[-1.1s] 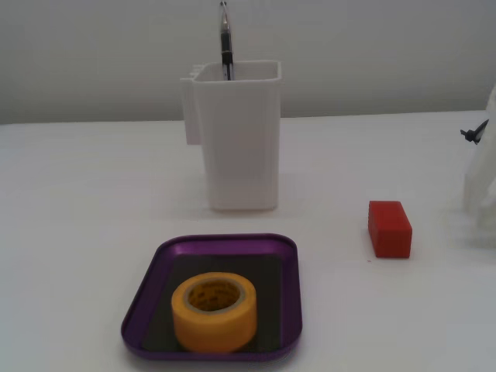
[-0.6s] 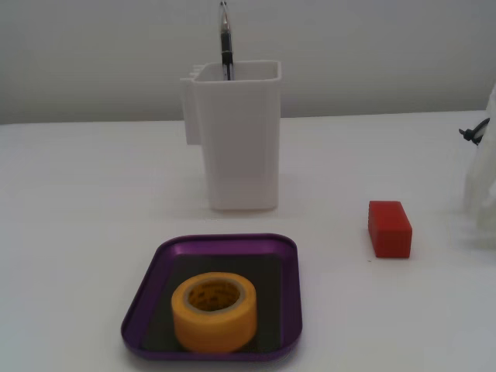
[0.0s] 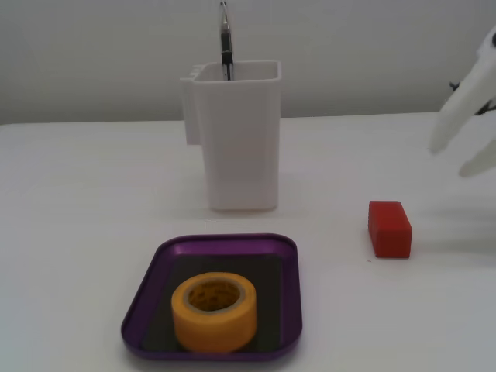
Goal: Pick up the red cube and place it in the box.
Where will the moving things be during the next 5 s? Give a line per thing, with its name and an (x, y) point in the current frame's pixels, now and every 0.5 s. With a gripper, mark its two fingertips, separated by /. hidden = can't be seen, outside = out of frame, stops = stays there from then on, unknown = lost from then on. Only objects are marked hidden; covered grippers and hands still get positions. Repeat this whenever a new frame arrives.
red block: (390, 229) (390, 229) (391, 229) (392, 229) (356, 225) (311, 220) (266, 216) (259, 225) (260, 239) (253, 259) (251, 260)
white robot gripper: (434, 152)/(462, 174) (371, 170)/(440, 188) (348, 211)/(424, 222) (364, 239)/(416, 243) (330, 240)/(378, 245) (284, 233)/(332, 243) (238, 227)/(286, 240) (231, 236)/(279, 249) (232, 246)/(281, 258) (231, 244)/(279, 256) (252, 237)/(299, 249)

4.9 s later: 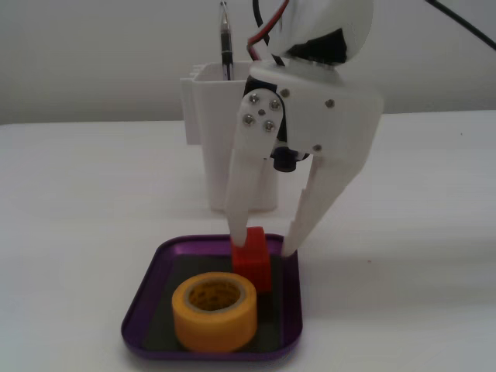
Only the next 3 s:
white robot gripper: (239, 246)/(285, 256) (305, 204)/(354, 222) (372, 163)/(424, 189) (431, 160)/(481, 191) (429, 184)/(481, 215) (463, 201)/(481, 222) (462, 201)/(479, 222)

